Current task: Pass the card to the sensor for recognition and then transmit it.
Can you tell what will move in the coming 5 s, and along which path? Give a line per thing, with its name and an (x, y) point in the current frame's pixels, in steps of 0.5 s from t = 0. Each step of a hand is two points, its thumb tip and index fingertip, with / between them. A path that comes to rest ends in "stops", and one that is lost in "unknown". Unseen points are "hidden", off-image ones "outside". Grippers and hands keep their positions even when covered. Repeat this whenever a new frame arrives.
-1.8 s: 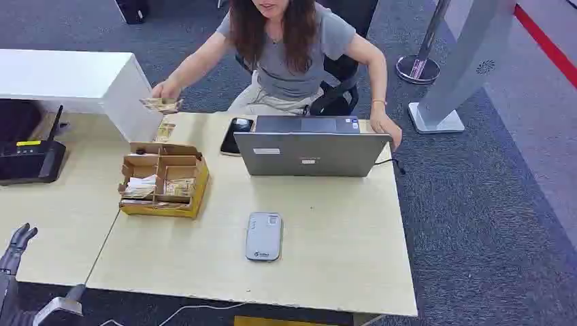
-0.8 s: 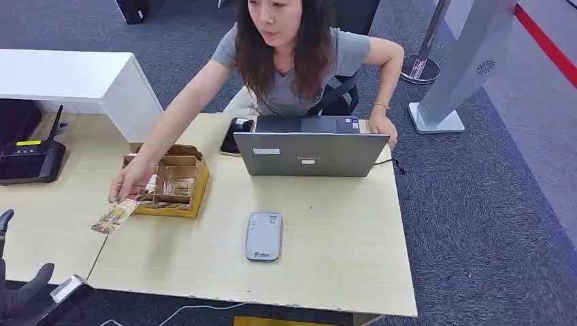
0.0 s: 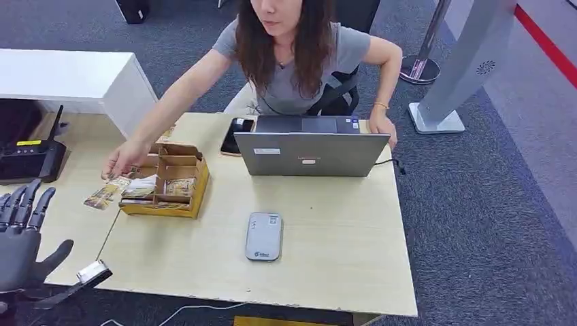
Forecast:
printed picture card: (107, 192) (101, 204) (101, 211) hidden hidden hidden (149, 182) (168, 177) (182, 175) (209, 182) (228, 190)
robot hand: (70, 242)/(52, 189) (91, 229)/(79, 176) (107, 217)/(103, 168) (108, 210)/(105, 185) (108, 205)/(107, 197) (123, 196)/(125, 185) (147, 186)/(153, 172) (169, 183)/(176, 171) (182, 183)/(189, 171) (209, 191)/(217, 182) (228, 199)/(237, 192)
human hand on the left: (114, 176)/(103, 177) (109, 187)/(98, 189) (110, 190)/(98, 192) (131, 155)/(120, 159) (173, 126)/(165, 131) (210, 122)/(204, 127) stops

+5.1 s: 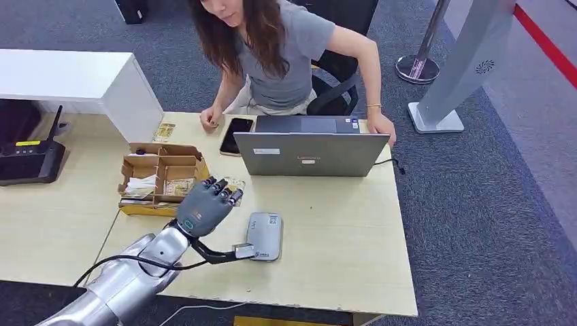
printed picture card: (231, 191) (240, 197) (252, 213) (252, 226) (249, 232) (250, 237) (250, 237) (225, 198) (206, 172) (184, 154) (171, 148)
robot hand: (231, 200)/(240, 194) (240, 206)/(248, 200) (250, 222)/(260, 215) (251, 231)/(260, 224) (247, 238)/(255, 231) (248, 242)/(256, 236) (249, 243)/(258, 238) (225, 209)/(233, 199) (206, 187)/(214, 174) (184, 171)/(192, 156) (172, 163)/(179, 144)
human hand on the left: (214, 123)/(207, 128) (214, 123)/(207, 128) (214, 123)/(207, 128) (214, 123)/(207, 128) (214, 123)/(207, 128) (215, 123)/(207, 128) (208, 114)/(208, 122) (192, 130)/(198, 142) (178, 135)/(185, 149) (176, 136)/(171, 144) (169, 136)/(159, 136)

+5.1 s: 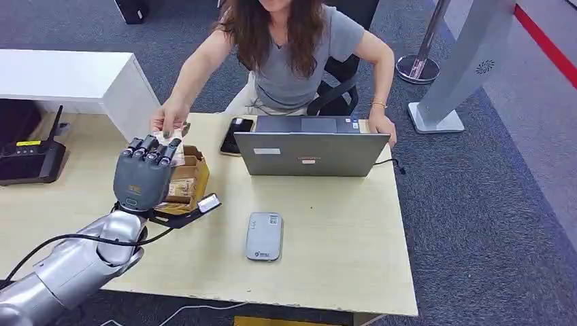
printed picture card: (169, 148) (170, 97) (180, 122) (184, 131) stops
robot hand: (170, 162)/(178, 141) (175, 160)/(181, 121) (186, 182)/(201, 146) (194, 208)/(210, 169) (190, 209)/(200, 166) (193, 219)/(197, 167) (194, 222)/(197, 169) (184, 230)/(190, 176) (174, 235)/(182, 182) (167, 240)/(176, 188) (161, 245)/(171, 194)
human hand on the left: (167, 135)/(157, 135) (170, 93)/(160, 95) (185, 111)/(177, 114) (209, 122)/(204, 127) (216, 124)/(212, 130) stops

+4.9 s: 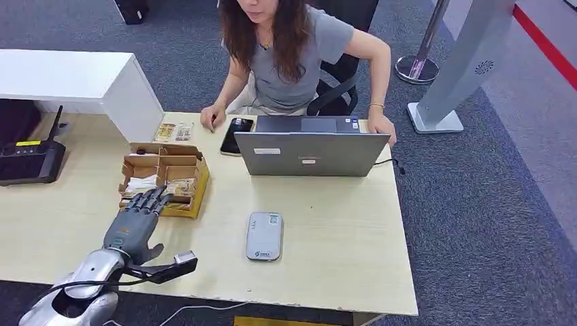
robot hand: (161, 246)/(171, 195) (160, 243)/(170, 192) (160, 240)/(168, 190) (159, 237)/(167, 187) (151, 241)/(157, 192) (147, 237)/(152, 188) (148, 233)/(152, 184) (154, 230)/(157, 181) (159, 225)/(163, 178) stops
human hand on the left: (216, 124)/(212, 131) (216, 124)/(212, 131) (216, 124)/(212, 131) (216, 124)/(212, 131) (216, 124)/(212, 131) (216, 124)/(212, 131) (205, 75)/(194, 78) (188, 2)/(169, 0) (187, 5)/(171, 0) (192, 4)/(180, 0) (204, 6)/(191, 7)
human hand on the right: (373, 132)/(390, 148) (373, 132)/(390, 148) (373, 132)/(390, 148) (373, 132)/(390, 148) (373, 132)/(390, 148) (373, 132)/(390, 148) (373, 132)/(390, 148) (370, 125)/(388, 136) (362, 105)/(383, 108) (261, 30)/(271, 20) (225, 17)/(220, 2)

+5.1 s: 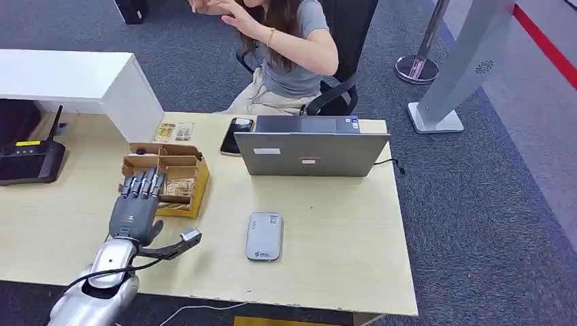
yellow picture card: hidden hidden hidden hidden hidden hidden hidden (148, 146) (135, 132) (124, 117) (134, 106)
robot hand: (160, 222)/(163, 175) (161, 216)/(165, 168) (165, 217)/(170, 169) (167, 218)/(172, 172) (166, 208)/(168, 188) (164, 205)/(166, 193) (163, 191)/(162, 178) (151, 161)/(150, 149) (129, 139)/(128, 127) (117, 124)/(116, 114) (121, 119)/(122, 97)
human hand on the left: (206, 7)/(193, 9) (216, 68)/(206, 74) (229, 121)/(224, 126) (227, 118)/(221, 124) (226, 117)/(221, 123) (226, 117)/(221, 123) (226, 117)/(221, 123) (215, 138)/(205, 138) (172, 130)/(169, 141) (118, 100)/(127, 122) (131, 100)/(129, 111)
human hand on the right: (223, 19)/(215, 3) (343, 92)/(352, 93) (373, 131)/(389, 144) stops

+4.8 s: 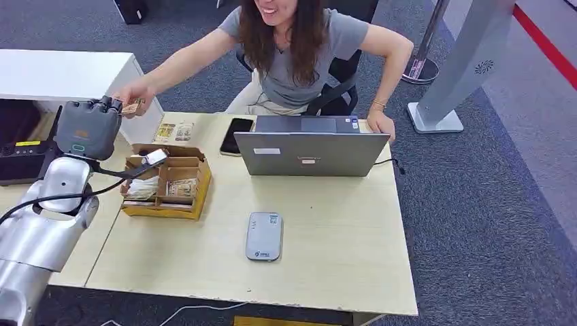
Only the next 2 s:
yellow picture card: (127, 109) (145, 103) (186, 113) (204, 136) (205, 139)
robot hand: (119, 115)/(118, 104) (124, 125)/(128, 86) (128, 134)/(134, 84) (149, 140)/(152, 89) (181, 156)/(180, 108)
human hand on the left: (123, 103)/(127, 116) (143, 96)/(133, 104) (187, 105)/(175, 110) (206, 126)/(197, 131) (208, 129)/(197, 131)

